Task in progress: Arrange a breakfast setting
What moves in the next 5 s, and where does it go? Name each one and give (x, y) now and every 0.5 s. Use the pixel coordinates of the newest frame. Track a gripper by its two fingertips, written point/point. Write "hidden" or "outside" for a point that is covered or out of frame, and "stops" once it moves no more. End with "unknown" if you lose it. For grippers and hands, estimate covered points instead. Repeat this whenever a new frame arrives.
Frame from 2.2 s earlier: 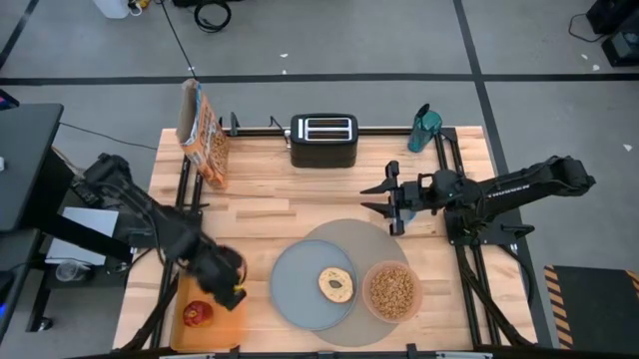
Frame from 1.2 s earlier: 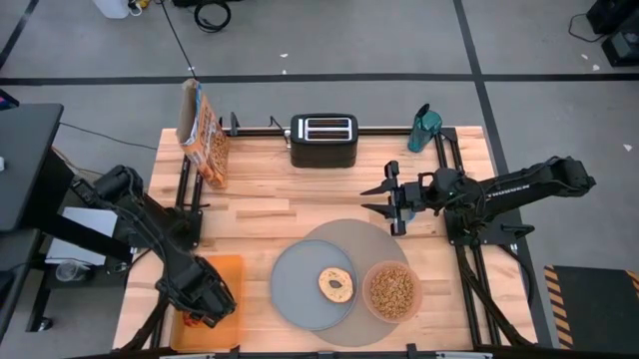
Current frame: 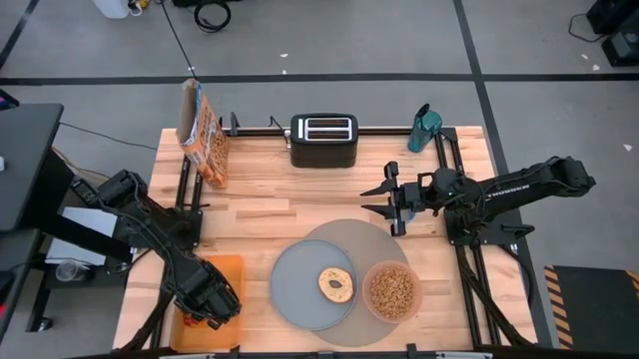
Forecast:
red apple: (198, 314) (198, 313) (199, 305) (223, 279) (263, 265) (292, 271) (306, 278) (304, 286) stops
robot's left gripper: (184, 316)/(189, 319) (187, 318)/(188, 318) (189, 309)/(189, 310) (212, 278)/(213, 278) (258, 266)/(259, 266) (284, 269)/(284, 271) (301, 271)/(301, 273) (295, 279)/(295, 281) stops
robot's right gripper: (361, 206)/(360, 195) (361, 207)/(360, 197) (361, 207)/(360, 197) (361, 201)/(360, 191) (372, 196)/(371, 186) stops

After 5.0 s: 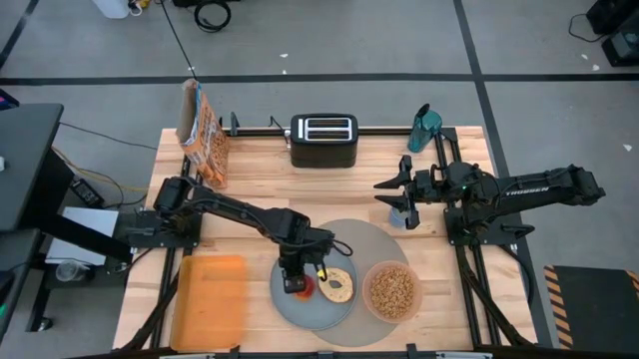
red apple: (302, 286) (284, 283) stops
robot's left gripper: (294, 281)/(294, 282) (286, 277)/(287, 279) (289, 275)/(290, 278) (289, 276)/(289, 279) (285, 269)/(286, 281) (308, 248)/(305, 260) (298, 245)/(295, 256) (293, 244)/(289, 256) (288, 241)/(285, 252) (287, 231)/(286, 242) (287, 231)/(286, 242)
robot's right gripper: (375, 197)/(374, 187) (375, 197)/(374, 187) (375, 196)/(374, 187) (375, 196)/(374, 187) (378, 200)/(376, 191) (390, 184)/(391, 176) (391, 161)/(396, 155) (393, 133)/(398, 127) (416, 118)/(418, 110) (435, 105)/(433, 95) (433, 101)/(431, 91)

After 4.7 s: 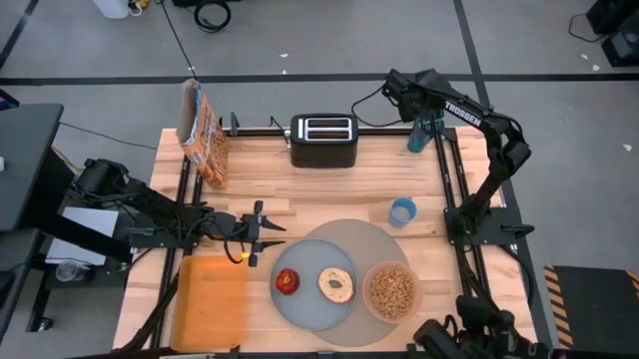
robot's right gripper: (439, 107)/(437, 96) (428, 102)/(426, 92) (426, 105)/(424, 95) (429, 105)/(428, 96) (430, 112)/(428, 103) (427, 115)/(424, 107) (424, 112)/(423, 107) (428, 110)/(428, 109) (427, 109)/(427, 108) (424, 105)/(424, 104) (425, 98)/(425, 98)

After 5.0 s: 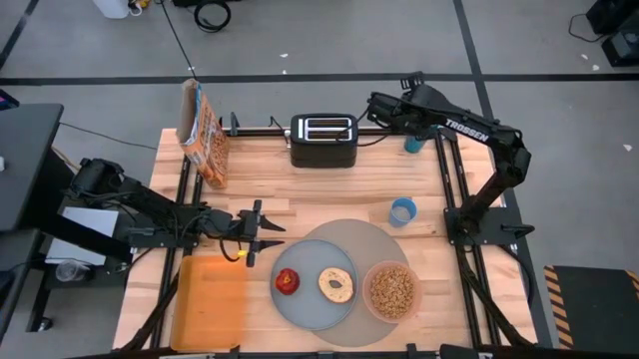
dark metal spoon: hidden hidden hidden (401, 142) (396, 163) (382, 201) (368, 239) (358, 264) (360, 276) (363, 286) (363, 283)
tall teal tumbler: (421, 132) (418, 133) (395, 144) (380, 151) stops
robot's right gripper: (425, 98)/(425, 98) (435, 89)/(435, 89) (419, 107)/(419, 107) (420, 114)/(420, 114) (395, 153)/(395, 153) (381, 188)/(381, 188) (364, 218)/(364, 218) (356, 234)/(356, 233) (358, 244)/(357, 244) (362, 254)/(361, 253) (362, 250)/(358, 245)

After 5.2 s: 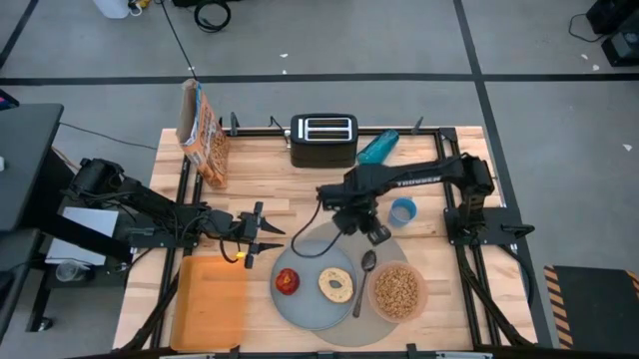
tall teal tumbler: (377, 150) (377, 151) (377, 151) (377, 151) (377, 151) (377, 151) (377, 152) (382, 156) (389, 161) (406, 178) (413, 184)
robot's right gripper: (366, 232)/(362, 226) (373, 162)/(374, 154) (375, 155)/(372, 142) (391, 143)/(387, 131) (388, 148)/(387, 128) (366, 162)/(370, 144) (371, 164)/(377, 147) (376, 159)/(380, 148) (377, 164)/(380, 155) (381, 173)/(382, 165) (389, 181)/(391, 171)

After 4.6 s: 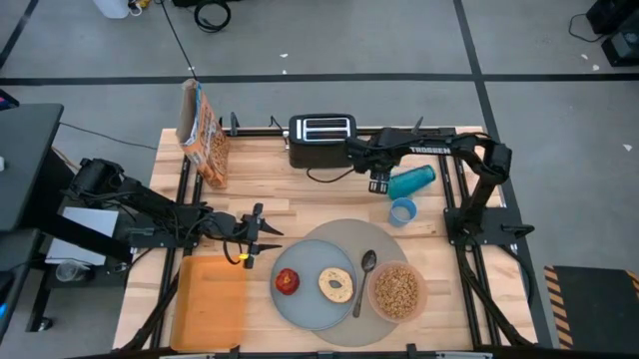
tall teal tumbler: (410, 182) (413, 185) (414, 185) (414, 185) (414, 185) (419, 184) (422, 183) (422, 180) (422, 176) (421, 174) (417, 175)
robot's right gripper: (381, 173)/(382, 164) (388, 185)/(391, 173) (392, 190)/(398, 176) (396, 189)/(400, 174) (397, 193)/(400, 178) (408, 187)/(410, 175) (409, 183)/(410, 177) (410, 179)/(410, 178) (408, 174)/(408, 174) (417, 176)/(422, 166) (426, 188)/(431, 175)

